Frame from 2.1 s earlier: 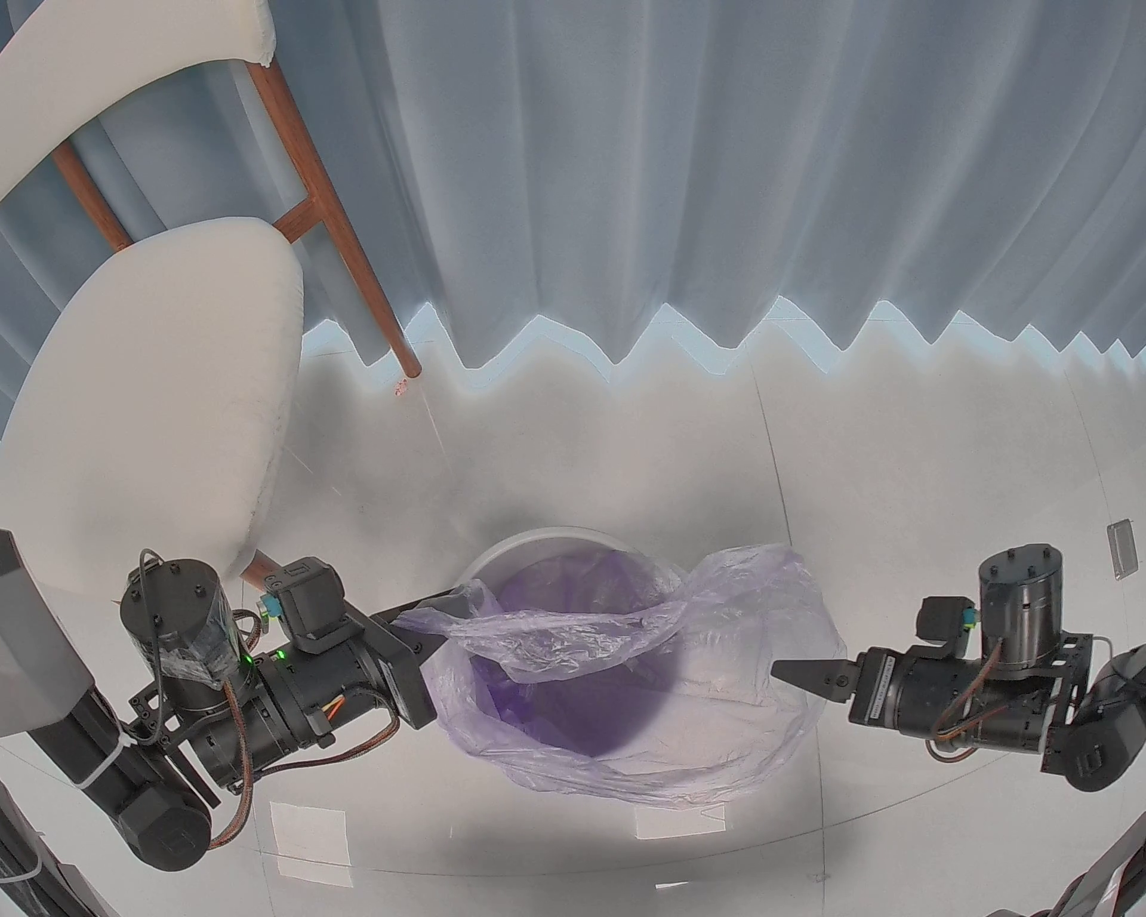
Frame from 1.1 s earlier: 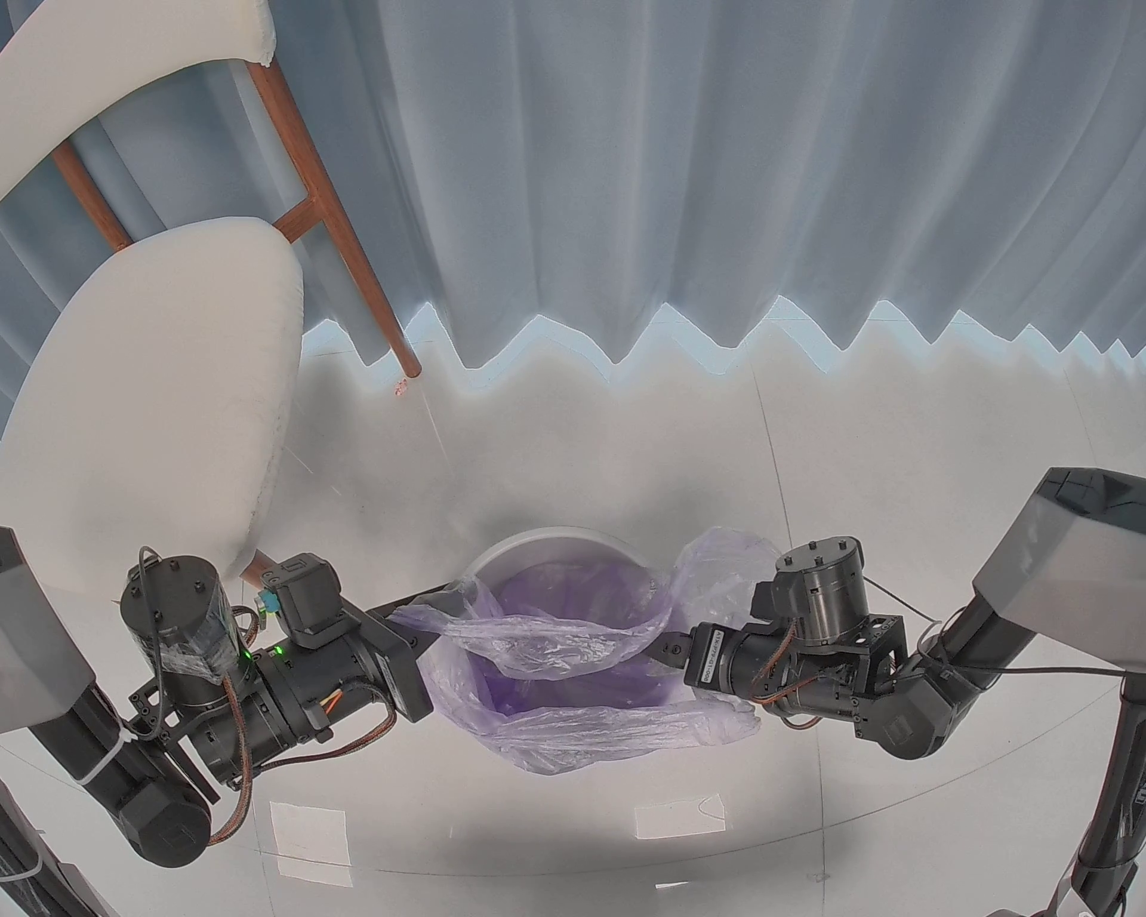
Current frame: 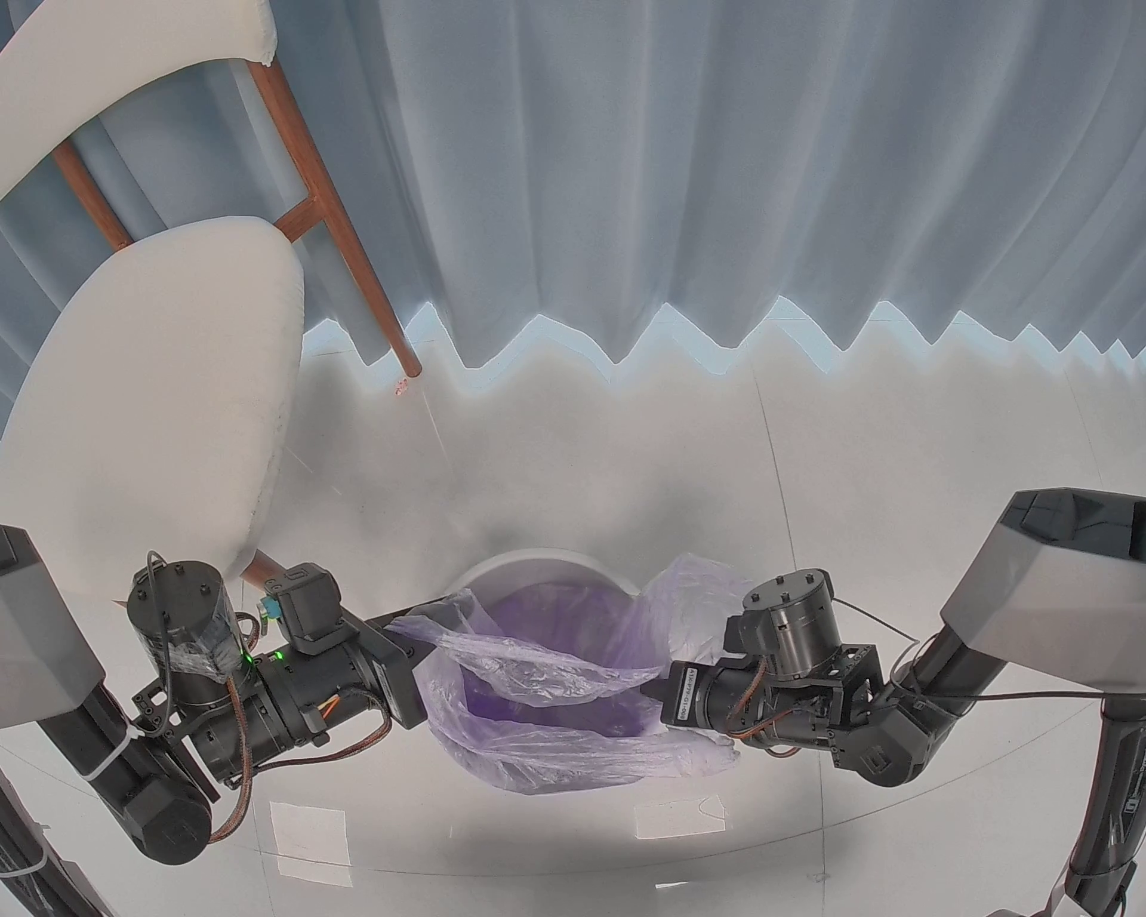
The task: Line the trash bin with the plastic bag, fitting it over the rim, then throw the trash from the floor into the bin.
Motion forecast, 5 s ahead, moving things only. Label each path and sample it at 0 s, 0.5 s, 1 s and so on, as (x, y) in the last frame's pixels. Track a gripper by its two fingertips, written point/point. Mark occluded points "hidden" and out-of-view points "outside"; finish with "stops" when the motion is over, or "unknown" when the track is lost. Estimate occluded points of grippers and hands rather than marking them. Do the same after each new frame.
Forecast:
purple plastic bag: (580, 682) (591, 686) (600, 727) (591, 747) (595, 767) (614, 768) (620, 767) (625, 766) (626, 760) stops
round white trash bin: (546, 664) (548, 654) (553, 698) (543, 725) (552, 740) (569, 741) stops
robot's left gripper: (464, 603)/(468, 604) (477, 632)/(480, 634) (476, 686)/(480, 689) (474, 709)/(478, 711) (480, 728)/(484, 731) (492, 718)/(496, 720) (494, 701)/(498, 703) (481, 675)/(485, 677) (455, 626)/(460, 628) (468, 599)/(472, 602) (465, 593)/(470, 596)
robot's right gripper: (647, 689)/(659, 690) (666, 688)/(679, 689) (675, 724)/(688, 724) (655, 726)/(668, 726) (646, 750)/(676, 750) (649, 760)/(724, 761) (678, 758)/(750, 755) (743, 769)/(805, 757) (795, 732)/(845, 727) (792, 710)/(840, 712) (801, 706)/(852, 693)

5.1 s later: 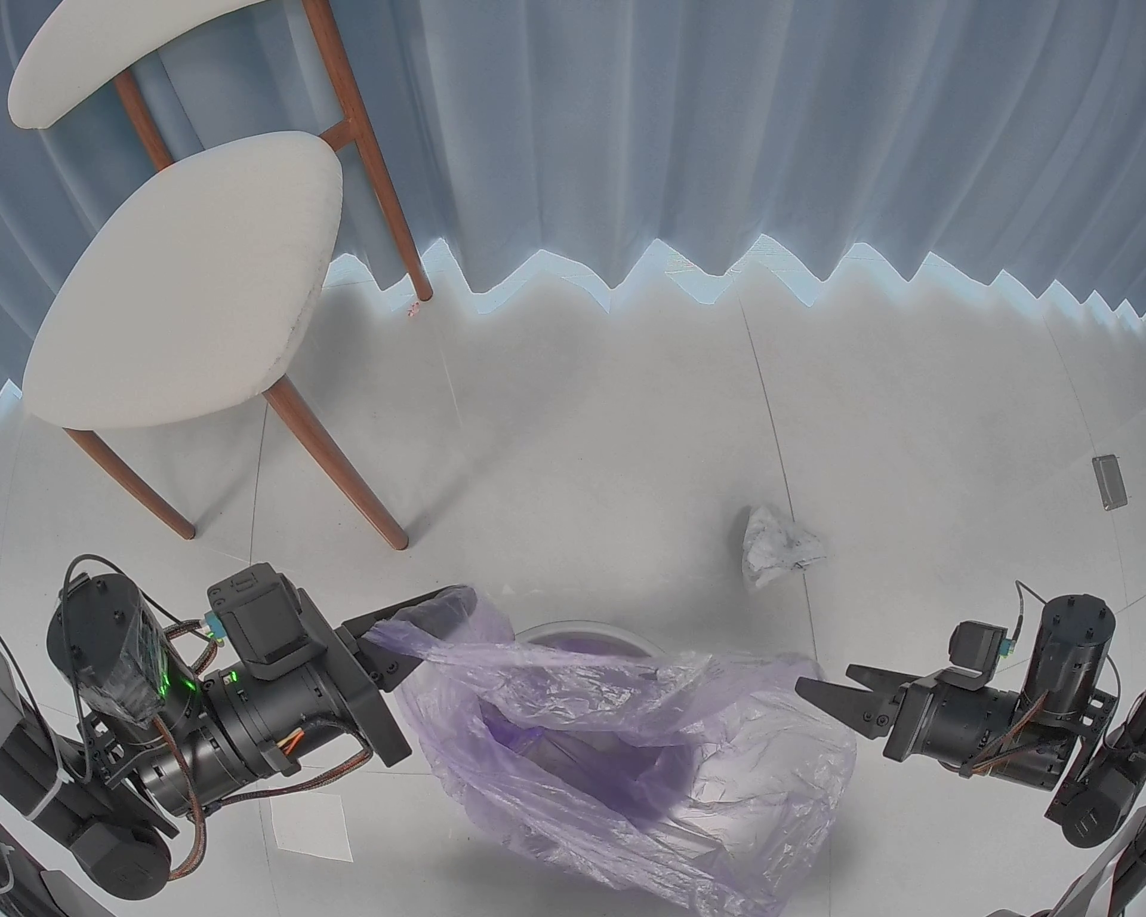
purple plastic bag: (632, 759) (633, 778) (627, 792) (620, 793) (620, 791) (621, 786) (620, 777) (618, 767) (619, 759) (617, 749) (610, 720)
robot's left gripper: (464, 596)/(469, 599) (480, 642)/(485, 646) (508, 694)/(512, 698) (488, 711)/(492, 714) (493, 695)/(497, 697) (488, 707)/(492, 709) (484, 704)/(488, 705) (484, 674)/(487, 674) (486, 669)/(490, 669) (470, 662)/(474, 662) (447, 650)/(450, 650)
robot's right gripper: (803, 690)/(852, 678) (777, 715)/(825, 697) (772, 731)/(779, 728) (767, 735)/(769, 735) (757, 707)/(758, 708) (744, 688)/(746, 689) (718, 655)/(720, 656) (699, 631)/(701, 632) (699, 617)/(701, 619) (705, 598)/(707, 600) (711, 575)/(713, 577)

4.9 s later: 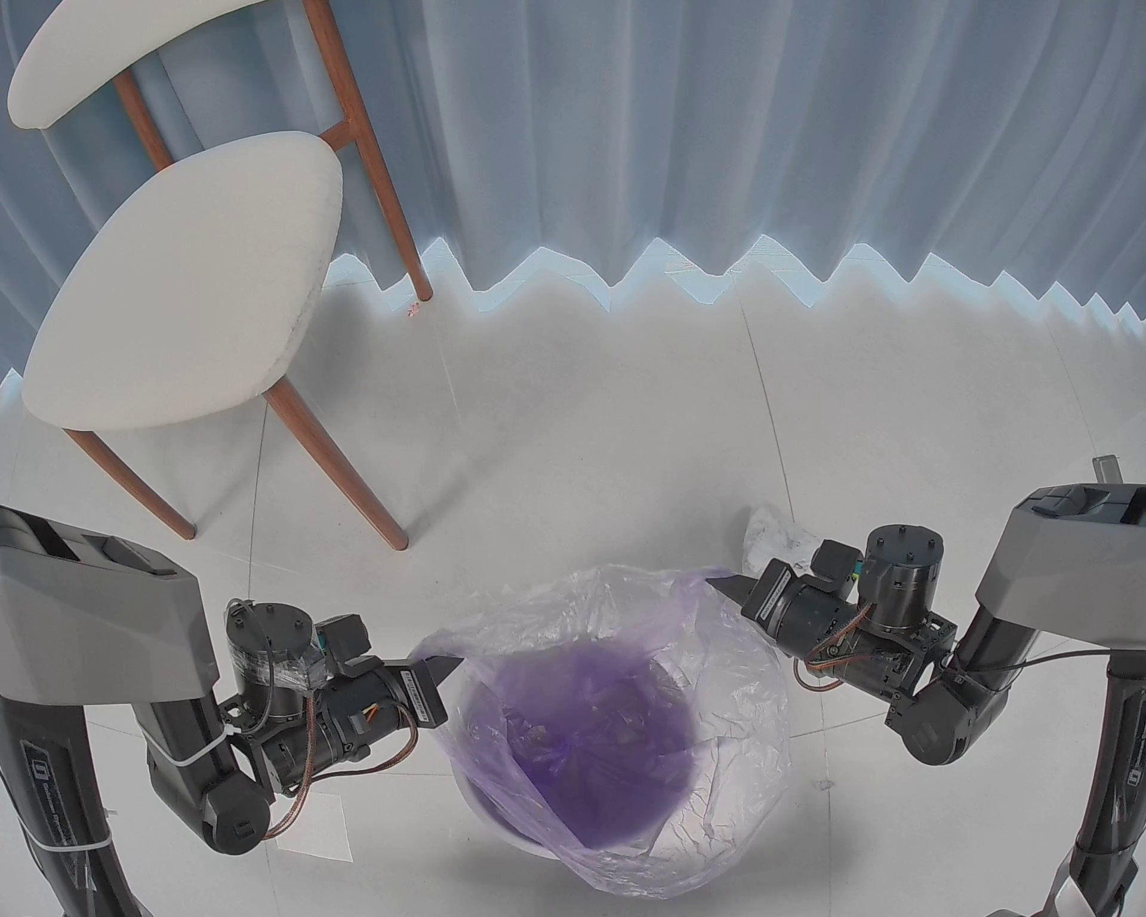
purple plastic bag: (612, 725) (598, 697) (596, 693) (596, 672) (596, 666) (594, 683) (594, 698) (596, 699) (598, 700) (599, 707) (600, 715)
robot's left gripper: (455, 655)/(459, 654) (417, 642)/(420, 642) (423, 667)/(426, 666) (433, 626)/(436, 625) (433, 637)/(436, 636) (434, 667)/(436, 665) (442, 669)/(445, 668) (441, 674)/(444, 673) (442, 674)/(445, 673) (443, 666)/(446, 665) (434, 675)/(437, 674)
robot's right gripper: (709, 579)/(712, 581) (712, 572)/(714, 575) (704, 589)/(706, 592) (712, 538)/(714, 540) (704, 556)/(706, 559) (698, 591)/(700, 593) (699, 611)/(701, 613) (693, 608)/(708, 620) (671, 584)/(715, 622) (735, 454)/(764, 511) (750, 457)/(776, 521)

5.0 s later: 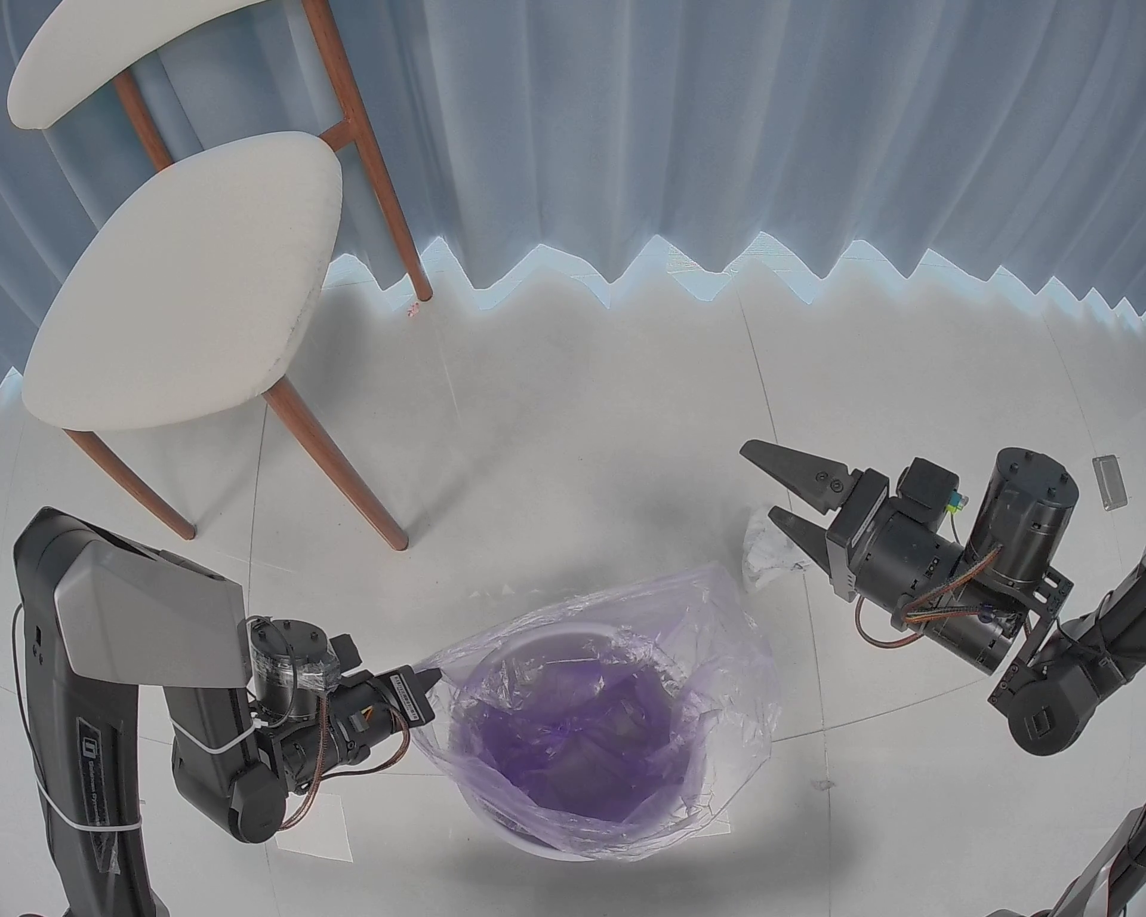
purple plastic bag: (600, 715) (598, 715) (596, 715) (591, 664) (586, 614) (582, 569) (582, 546) (582, 530) stops
round white trash bin: (575, 741) (575, 741) (575, 741) (571, 696) (567, 651) (565, 610) (568, 587) (571, 570) stops
robot's left gripper: (434, 675)/(437, 674) (412, 682)/(448, 671) (377, 654)/(441, 629) (381, 620)/(445, 591) (387, 617)/(451, 589) (399, 622)/(464, 595) (395, 614)/(459, 585) (423, 632)/(475, 590) (433, 601)/(468, 543) (451, 576)/(477, 513) (461, 588)/(486, 526)
robot's right gripper: (750, 457)/(776, 521) (754, 470)/(776, 527) (747, 483)/(770, 539) (749, 485)/(771, 540) (747, 485)/(768, 539) (743, 495)/(765, 547) (740, 496)/(762, 549) (749, 473)/(756, 543) (743, 518)/(774, 577) (725, 522)/(759, 580) (710, 532)/(744, 586)

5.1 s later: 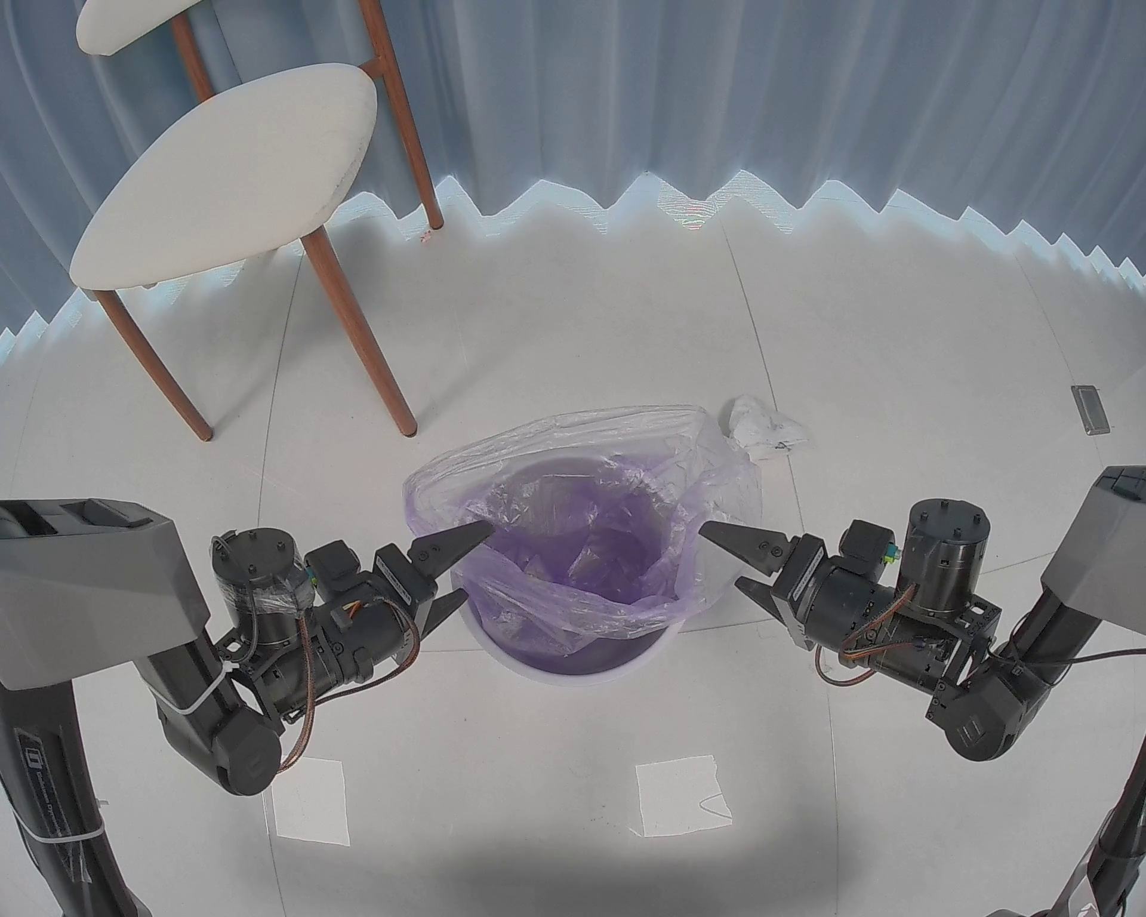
purple plastic bag: (582, 528) (584, 532) (586, 561) (590, 571) (596, 561) (598, 561) (598, 564) (596, 579) (598, 589) stops
round white trash bin: (571, 570) (571, 570) (571, 570) (571, 570) (571, 570) (571, 570) (571, 573) (571, 588) (573, 599) stops
robot's left gripper: (463, 592)/(488, 531) (487, 579)/(488, 576) (461, 658)/(463, 656) (458, 713)/(461, 712) (460, 668)/(463, 666) (412, 707)/(469, 680) (375, 647)/(427, 622) (389, 511)/(442, 511) (418, 462)/(448, 416) (427, 494)/(463, 465) (400, 509)/(456, 519)
robot's right gripper: (707, 535)/(741, 587) (721, 569)/(723, 572) (714, 652)/(716, 654) (709, 695)/(712, 696) (721, 651)/(723, 652) (706, 655)/(754, 678) (735, 643)/(776, 663) (733, 505)/(773, 534) (755, 487)/(802, 505) (753, 499)/(802, 514) (756, 496)/(809, 500)

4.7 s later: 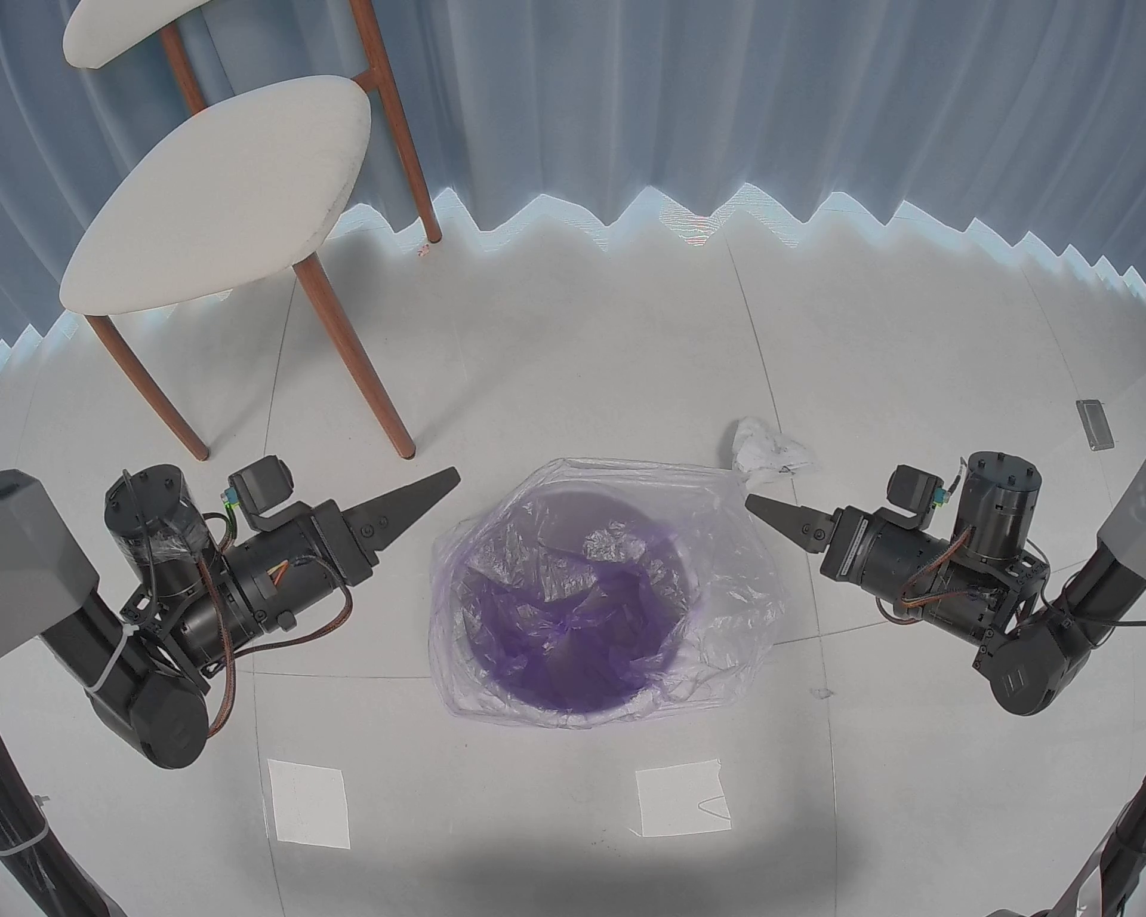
robot's left gripper: (407, 493)/(451, 479) (410, 487)/(466, 497) (438, 495)/(492, 505) (448, 517)/(501, 528) (468, 518)/(471, 519) (465, 500)/(468, 500) (466, 500)/(468, 500) (457, 481)/(459, 480) (469, 512)/(471, 511) (458, 522)/(459, 521) (462, 546)/(464, 545)
robot's right gripper: (753, 507)/(803, 519) (756, 502)/(808, 503) (739, 542)/(791, 540) (736, 553)/(787, 551) (732, 550)/(781, 554) (731, 528)/(764, 543) (739, 535)/(741, 536) (727, 528)/(729, 530) (721, 542)/(723, 544) (722, 559)/(724, 561) (723, 569)/(725, 571)

